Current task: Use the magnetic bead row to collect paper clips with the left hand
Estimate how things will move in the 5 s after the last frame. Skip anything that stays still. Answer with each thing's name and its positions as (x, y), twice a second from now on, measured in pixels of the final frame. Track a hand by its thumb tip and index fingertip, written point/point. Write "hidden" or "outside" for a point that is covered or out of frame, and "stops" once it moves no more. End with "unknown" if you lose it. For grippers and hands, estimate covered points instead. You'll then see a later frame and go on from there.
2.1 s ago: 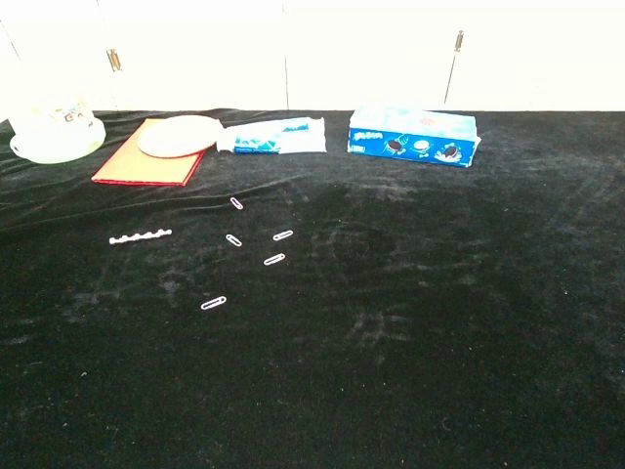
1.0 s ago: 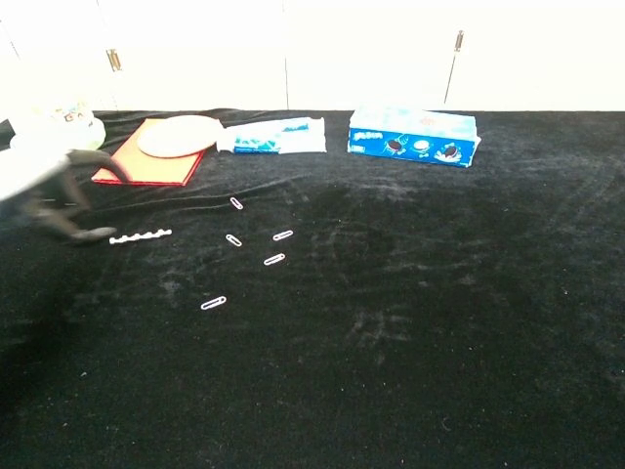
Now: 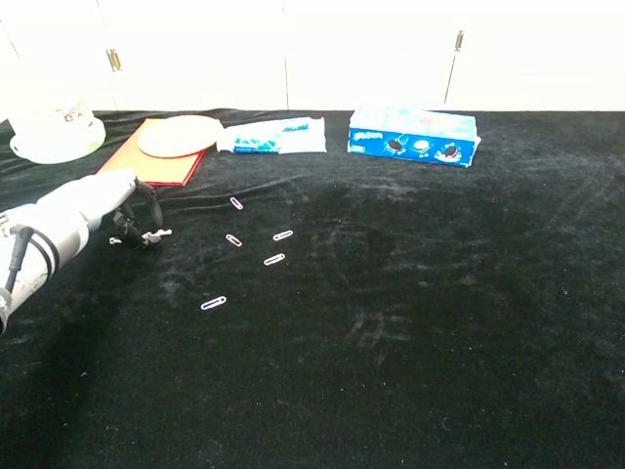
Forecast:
silver magnetic bead row: (141, 236) (141, 236) (139, 236) (141, 231) (157, 224) (180, 223) (186, 224) (205, 239) (212, 260) (212, 270) (210, 267)
left robot hand: (159, 238)/(159, 231) (162, 240)/(162, 232) (162, 239)/(161, 232) (161, 231)/(159, 224) (166, 219)/(167, 213) (180, 214)/(183, 212) (185, 215)/(188, 211) (205, 231)/(209, 227) (212, 253)/(215, 248) (212, 264)/(214, 259) (209, 261)/(212, 255)

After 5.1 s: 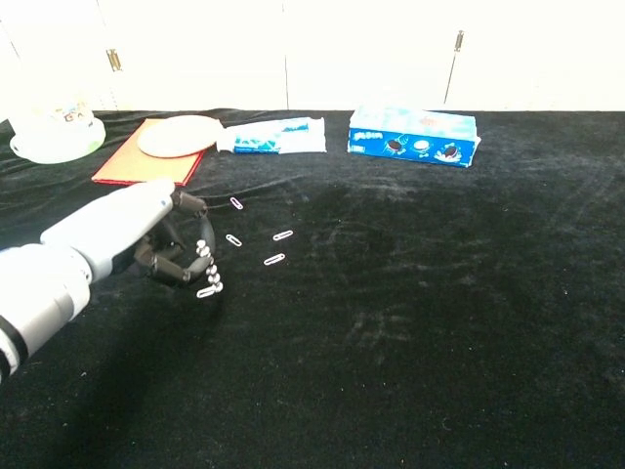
silver magnetic bead row: (209, 266) (221, 234) (227, 220) (238, 217) (240, 219) (248, 227) (264, 236) (273, 234) (275, 234) (232, 192) (193, 183)
metal paper clip: (209, 291) (221, 260) (227, 246) (237, 243) (238, 245) (245, 254) (261, 261) (268, 258) (269, 256) (230, 218) (193, 210)
metal paper clip: (233, 240) (233, 240) (233, 240) (234, 240) (239, 241) (247, 250) (263, 257) (271, 254) (273, 252) (236, 213) (199, 206)
metal paper clip: (274, 259) (274, 259) (274, 259) (274, 259) (274, 259) (274, 259) (274, 259) (274, 260) (274, 260) (236, 222) (198, 214)
left robot hand: (208, 260)/(212, 254) (220, 227)/(223, 221) (227, 212)/(229, 208) (239, 208)/(241, 206) (240, 211)/(243, 207) (248, 220)/(251, 215) (265, 230)/(268, 225) (274, 229)/(277, 223) (276, 228)/(279, 222) (233, 186)/(235, 176) (190, 175)/(193, 166)

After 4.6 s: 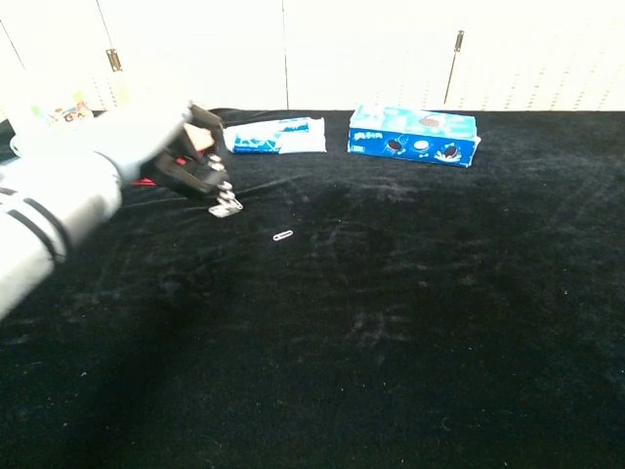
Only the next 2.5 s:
silver magnetic bead row: (222, 182) (185, 183) (199, 223) (218, 249) stops
metal paper clip: (221, 208) (187, 211) (181, 232) (186, 245) stops
metal paper clip: (227, 203) (192, 207) (185, 229) (190, 243) stops
metal paper clip: (227, 212) (191, 214) (184, 234) (189, 246) stops
left robot hand: (223, 176)/(224, 165) (182, 174)/(186, 167) (167, 186)/(173, 126) (137, 204)/(151, 88) outside outside

